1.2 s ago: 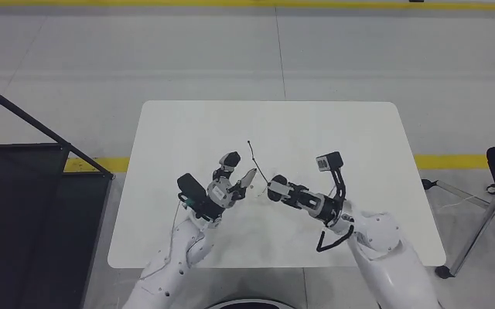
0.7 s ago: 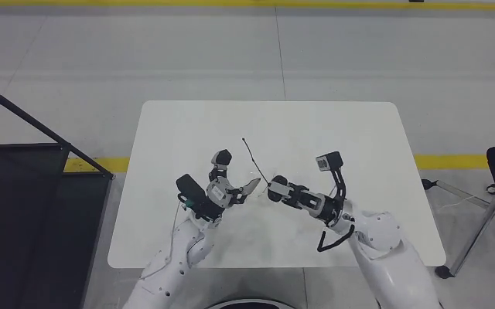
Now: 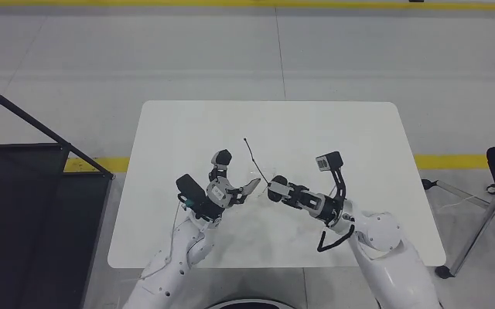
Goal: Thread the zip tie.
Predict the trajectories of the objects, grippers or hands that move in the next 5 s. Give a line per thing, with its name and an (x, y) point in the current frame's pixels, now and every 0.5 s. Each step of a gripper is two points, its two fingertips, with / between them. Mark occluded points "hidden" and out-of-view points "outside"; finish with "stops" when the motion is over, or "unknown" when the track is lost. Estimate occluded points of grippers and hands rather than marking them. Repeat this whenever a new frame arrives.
black zip tie: (263, 175) (262, 175) (264, 173) (263, 176) (262, 176) (264, 176) (268, 177) (275, 177) (284, 178) (293, 178) (294, 173)
black zip tie: (250, 151) (249, 149) (254, 147) (251, 150) (249, 150) (252, 154) (256, 162) (261, 167) (268, 178) (272, 187) (271, 183)
robot's left gripper: (221, 149)/(260, 182) (221, 149)/(260, 182) (223, 148)/(250, 169) (238, 152)/(258, 169) (242, 152)/(259, 167) (249, 157)/(255, 162) (253, 162)/(253, 162) (261, 174)/(262, 174) (264, 184)/(264, 184) (265, 191)/(266, 191) (267, 193)/(267, 193)
robot's right gripper: (268, 184)/(268, 184) (267, 182)/(267, 182) (270, 181)/(270, 181) (269, 184)/(269, 184) (268, 184)/(268, 184) (268, 184)/(267, 184) (273, 180)/(273, 180) (281, 178)/(281, 178) (292, 175)/(292, 175) (303, 173)/(302, 173) (311, 170)/(310, 170)

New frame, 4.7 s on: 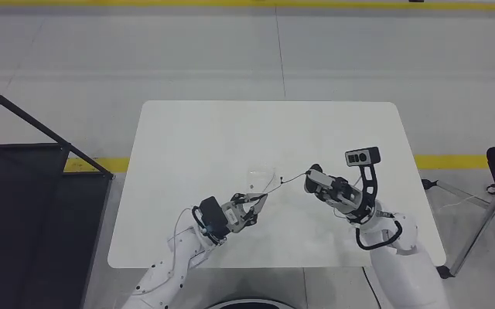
black zip tie: (296, 177) (293, 171) (289, 165) (286, 162) (284, 167) (279, 173) (269, 182) (264, 189) (263, 193) (263, 191) (254, 189)
black zip tie: (272, 190) (270, 178) (268, 166) (268, 157) (273, 160) (275, 163) (271, 167) (268, 172) (269, 176) (271, 176) (267, 173)
robot's left gripper: (266, 192)/(267, 193) (267, 193)/(267, 193) (259, 182)/(270, 196) (221, 164)/(258, 208) (186, 156)/(227, 192) (178, 153)/(220, 185) stops
robot's right gripper: (307, 171)/(307, 171) (312, 170)/(312, 170) (301, 170)/(301, 170) (291, 167)/(290, 167) (289, 174)/(289, 174) (288, 176)/(288, 176) (272, 187)/(272, 187) (265, 194)/(265, 193) (264, 199)/(265, 199) (259, 202)/(267, 197) (256, 203)/(267, 196)

